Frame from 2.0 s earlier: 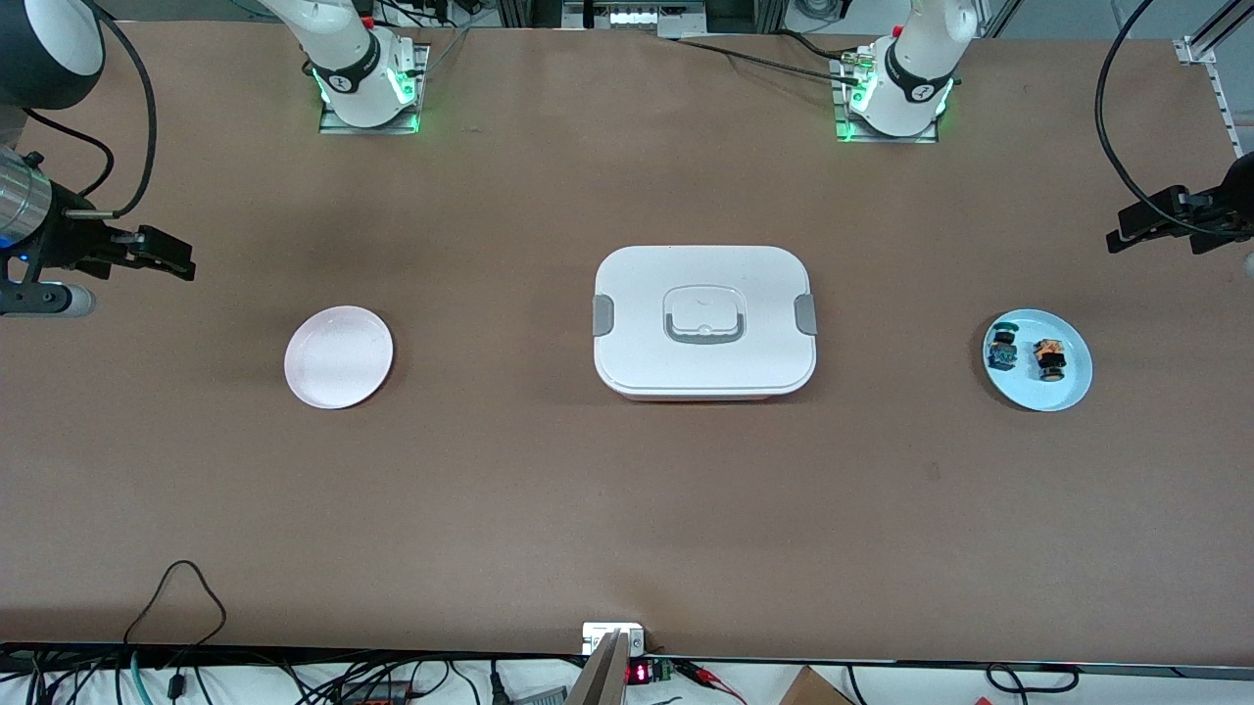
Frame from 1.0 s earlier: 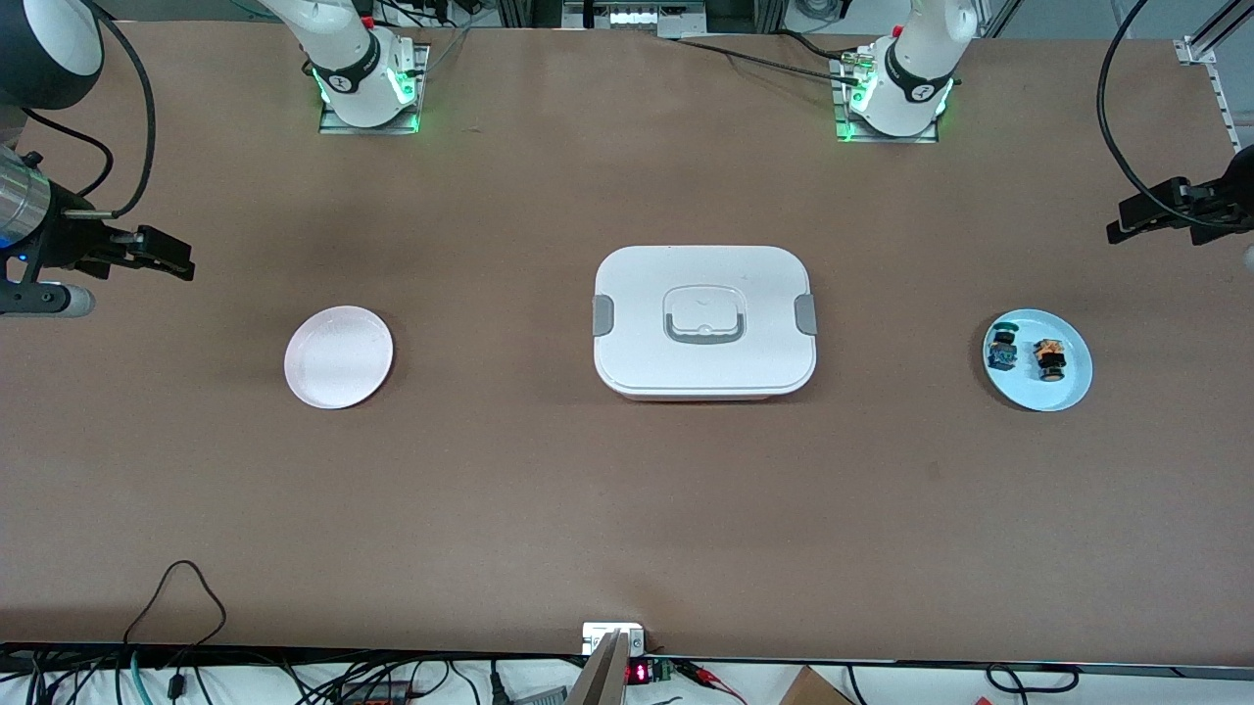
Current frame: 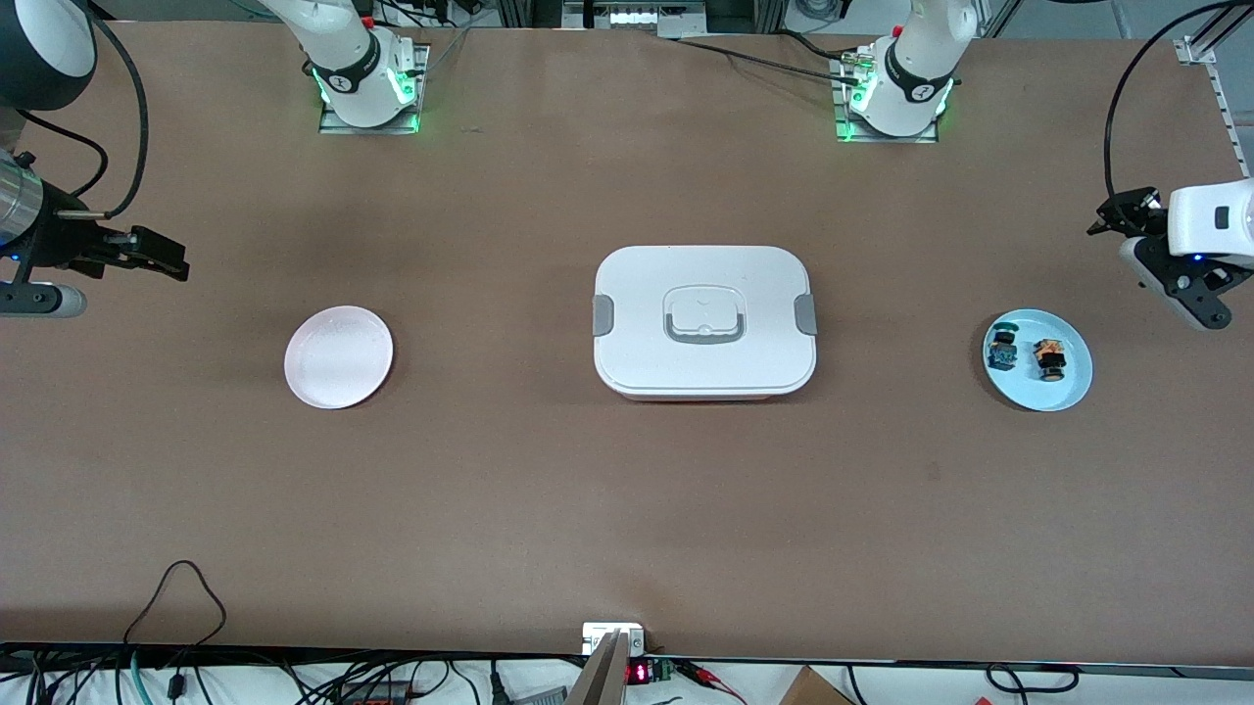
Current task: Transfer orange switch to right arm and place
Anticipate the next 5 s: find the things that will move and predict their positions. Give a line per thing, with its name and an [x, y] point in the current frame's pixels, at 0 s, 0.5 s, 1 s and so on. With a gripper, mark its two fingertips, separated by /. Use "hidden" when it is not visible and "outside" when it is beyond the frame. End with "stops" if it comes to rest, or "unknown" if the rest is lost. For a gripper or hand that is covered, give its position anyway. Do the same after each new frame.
orange and black switch: [1050, 358] [1050, 358] [1050, 358] [1050, 358] [1050, 358] [1050, 358] [1050, 358] [1050, 358] [1018, 352] [966, 343] [914, 333]
robot's left gripper: [1094, 231]/[1142, 279] [1086, 269]/[1115, 324] [1072, 296]/[1083, 348] [1057, 325]/[1059, 373] [1061, 324]/[1067, 371] [1052, 329]/[1059, 376] [1050, 336]/[1058, 383] [1046, 344]/[1053, 387] [1056, 363]/[1063, 399] [1031, 356]/[1031, 399] [909, 306]/[902, 354]
robot's right gripper: [105, 271]/[182, 274] [101, 279]/[179, 282] [97, 280]/[175, 283] [84, 275]/[159, 282] [101, 301]/[176, 305] [87, 296]/[164, 300] [71, 297]/[153, 300] [42, 281]/[122, 288] [36, 271]/[118, 275] stops

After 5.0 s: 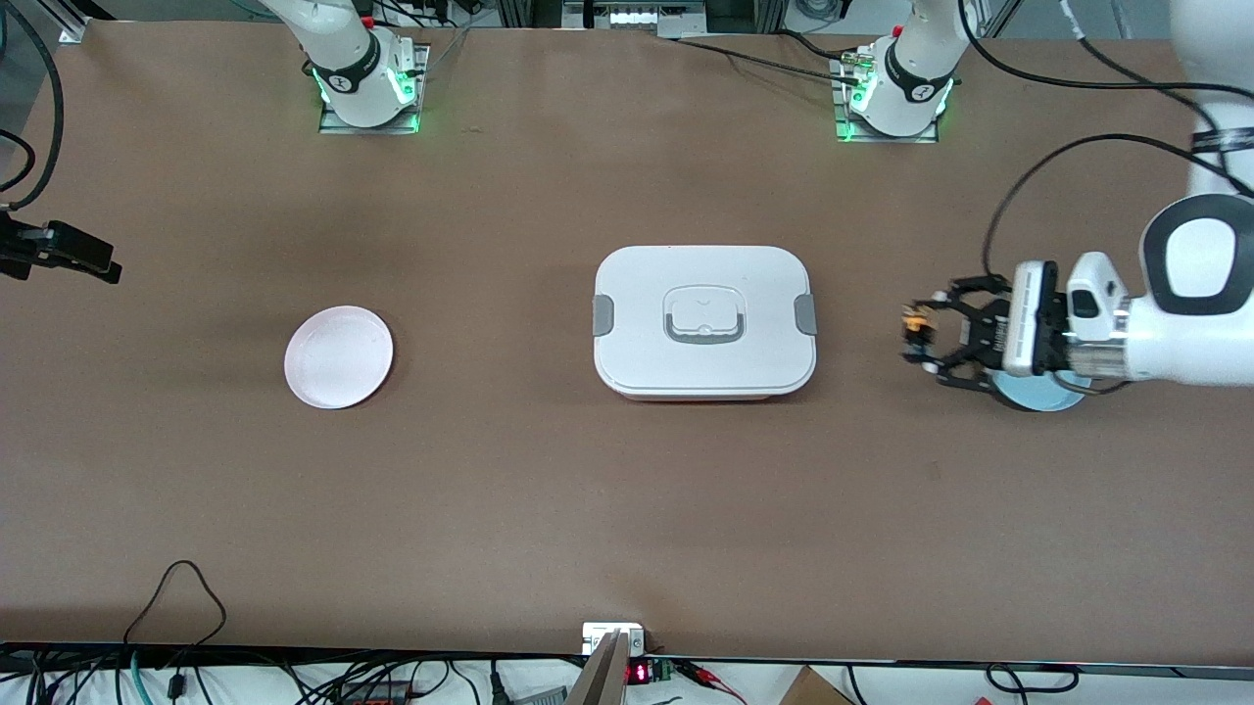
orange and black switch: [915, 333] [825, 314] [734, 294] [666, 273] [668, 246] [670, 239] stops
robot's left gripper: [912, 307]/[905, 356] [789, 282]/[776, 335] [687, 260]/[681, 317] [664, 250]/[659, 307] [666, 221]/[661, 277] [666, 207]/[663, 263] stops
robot's right gripper: [32, 272]/[115, 276] [32, 280]/[115, 284] [43, 287]/[125, 290] [124, 296]/[191, 292] [247, 275]/[285, 255] [425, 260]/[441, 233] [554, 263]/[562, 254] [622, 249]/[633, 243] [650, 255]/[659, 251] [662, 248]/[671, 241] [664, 248]/[674, 236]

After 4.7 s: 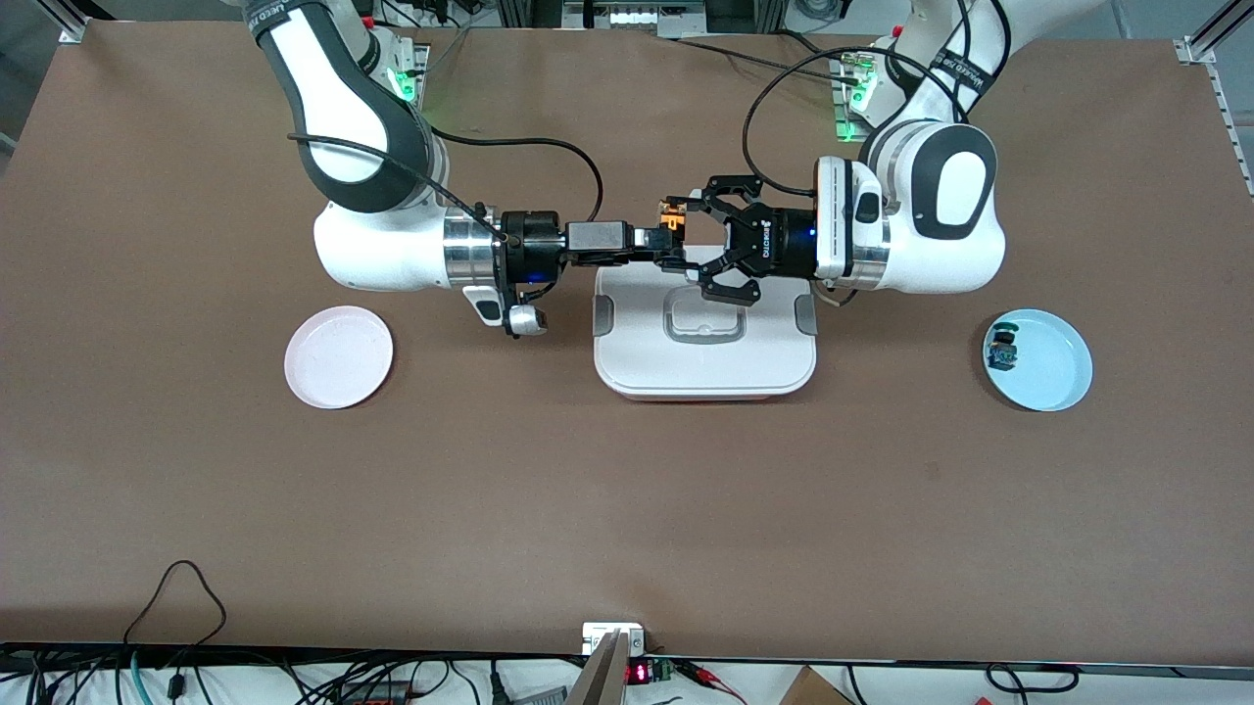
orange and black switch: [672, 237] [672, 237] [672, 237] [672, 237] [671, 238] [636, 259] [538, 292] [412, 305] [331, 311] [295, 330] [309, 337]
robot's left gripper: [666, 207]/[663, 263] [666, 207]/[663, 263] [665, 206]/[663, 264] [665, 207]/[663, 264] [709, 218]/[709, 297] [833, 241]/[832, 319] [923, 245]/[911, 314] [974, 287]/[966, 353] [1045, 322]/[1083, 391] [1117, 303]/[1191, 364] [1119, 287]/[1205, 320]
robot's right gripper: [662, 250]/[671, 238] [665, 248]/[675, 234] [677, 248]/[682, 238] [677, 249]/[682, 238] [678, 252]/[684, 241] [655, 273]/[659, 264] [548, 312]/[551, 304] [412, 322]/[421, 311] [323, 314]/[340, 298] [286, 348]/[300, 327] [298, 358]/[309, 336]

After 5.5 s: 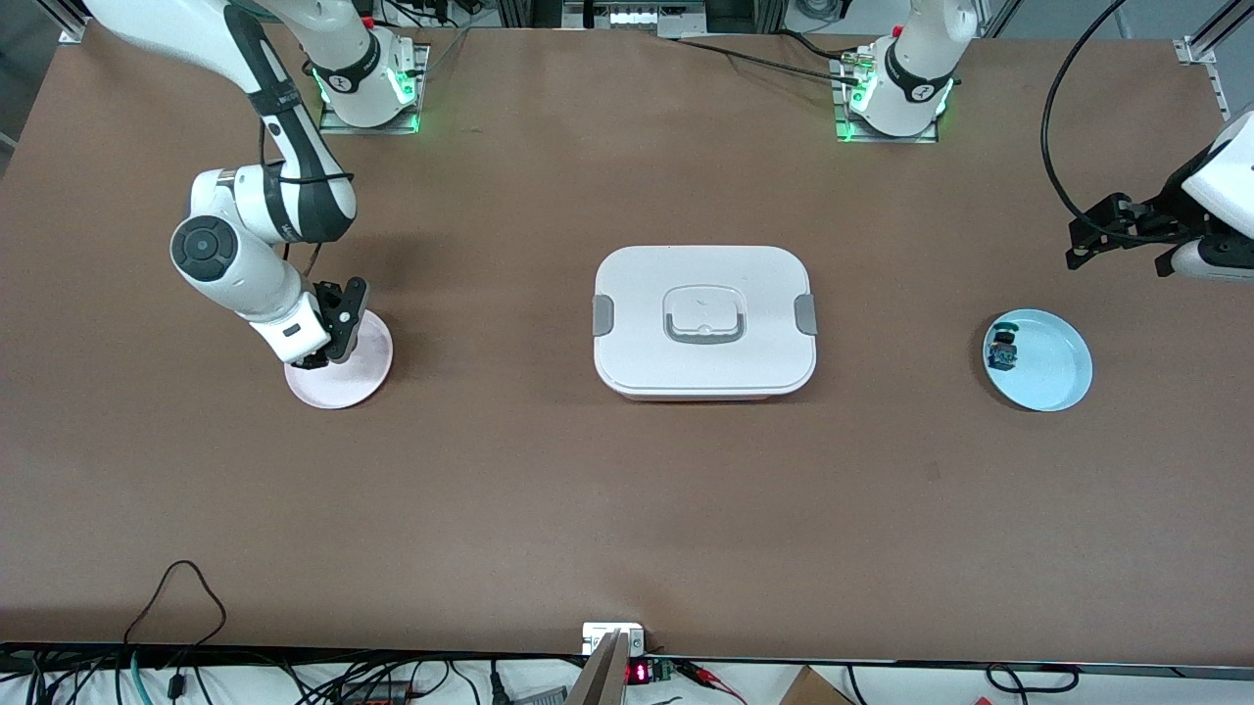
robot's left gripper: [1072, 262]/[1154, 270] [1035, 265]/[1115, 269] [1039, 268]/[1117, 265] [1045, 283]/[1123, 280] stops
robot's right gripper: [335, 355]/[343, 333] [337, 362]/[343, 340] [331, 364]/[336, 343] [333, 364]/[340, 337] [314, 380]/[328, 332] [259, 393]/[284, 338] [222, 356]/[275, 309] [213, 298]/[277, 283] [106, 234]/[177, 239] [84, 268]/[161, 271] [91, 249]/[166, 252]

